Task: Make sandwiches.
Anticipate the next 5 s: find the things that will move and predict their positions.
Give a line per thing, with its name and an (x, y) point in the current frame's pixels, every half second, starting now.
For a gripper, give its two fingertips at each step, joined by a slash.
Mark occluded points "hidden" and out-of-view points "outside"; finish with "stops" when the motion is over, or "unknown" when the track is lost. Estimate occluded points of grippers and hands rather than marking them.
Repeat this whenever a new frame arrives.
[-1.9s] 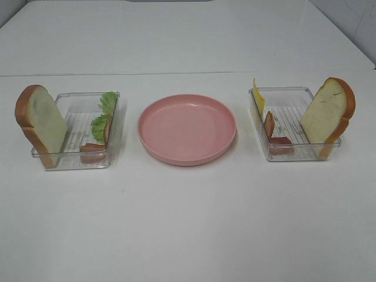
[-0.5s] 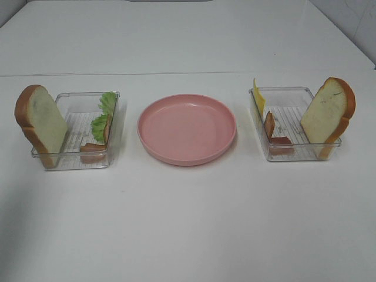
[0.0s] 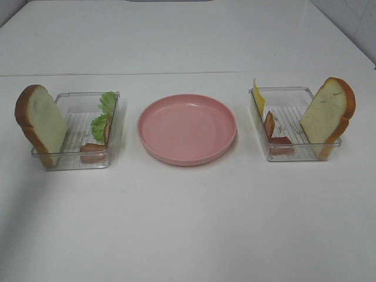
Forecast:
white bread slice: (42, 125) (42, 125) (42, 125) (42, 125) (42, 125) (61, 99) (94, 56) (147, 62) (196, 95) (199, 109) (200, 116)
left gripper: outside (0, 98)/(42, 102) (8, 116)/(63, 120) (17, 117)/(50, 124) (21, 118)/(45, 125) (42, 93)/(64, 98) (75, 53)/(95, 54) (129, 59)/(148, 59) (181, 90)/(198, 89) (184, 104)/(201, 104) (182, 111)/(203, 110)

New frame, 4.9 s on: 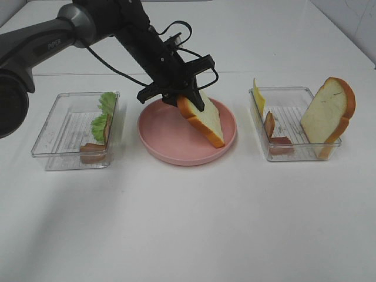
white bread slice: (201, 116) (197, 116) (194, 114) (191, 113) (187, 119) (182, 127) stops
left gripper: (185, 110)/(202, 111) (174, 111)/(206, 108) (169, 101)/(208, 92) (168, 88)/(208, 77) (152, 70)/(193, 64) (113, 47)/(157, 52) (46, 76)/(93, 75) (63, 91)/(107, 90) (81, 105)/(120, 105) (95, 110)/(120, 110) (108, 110)/(116, 111)

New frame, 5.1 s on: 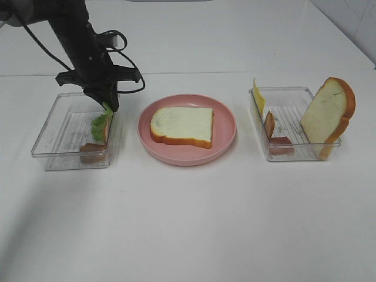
green lettuce leaf: (103, 119) (110, 92) (146, 66) (200, 72) (211, 103) (200, 115) (191, 117) (186, 120) stops
left gripper: (109, 110)/(115, 112) (113, 84)/(117, 84) (144, 58)/(149, 58) (198, 66)/(203, 64) (208, 97)/(212, 94) (193, 108)/(197, 106) (181, 109)/(185, 108) (159, 104)/(192, 109) (135, 71)/(181, 78) (99, 79)/(152, 86) (76, 106)/(133, 113)

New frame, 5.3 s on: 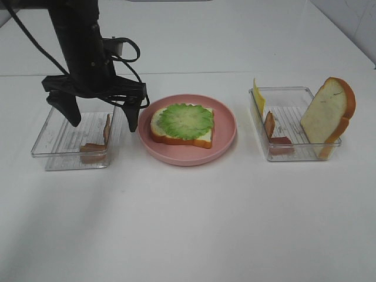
bacon strip: (99, 143) (99, 143) (99, 143) (100, 142) (116, 123) (133, 104) (154, 91) (187, 96) (219, 101) (217, 109) (202, 115)
left gripper: (76, 126)/(133, 132) (82, 129)/(131, 133) (89, 131)/(129, 134) (96, 131)/(127, 134) (113, 112)/(134, 113) (129, 92)/(141, 92) (150, 78)/(154, 78) (182, 83)/(187, 83) (215, 89)/(219, 87) (208, 95)/(212, 93) (187, 100)/(192, 99)

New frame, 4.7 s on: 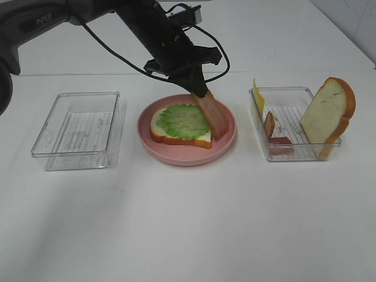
bacon strip: (211, 112) (197, 116) (193, 118) (190, 120) (187, 122) stops
left gripper: (200, 98)/(204, 96) (181, 101)/(185, 100) (174, 102)/(180, 101) (167, 102)/(177, 102) (154, 97)/(173, 99) (118, 65)/(155, 67) (65, 33)/(109, 36) (0, 12)/(28, 15) outside outside outside

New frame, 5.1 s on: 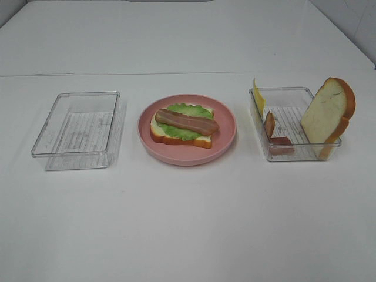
right gripper: outside outside outside outside outside (252, 108)/(303, 113) (250, 118)/(291, 121) (248, 129)/(279, 130) (250, 129)/(276, 130) (258, 131)/(271, 130) (265, 129)/(270, 127)

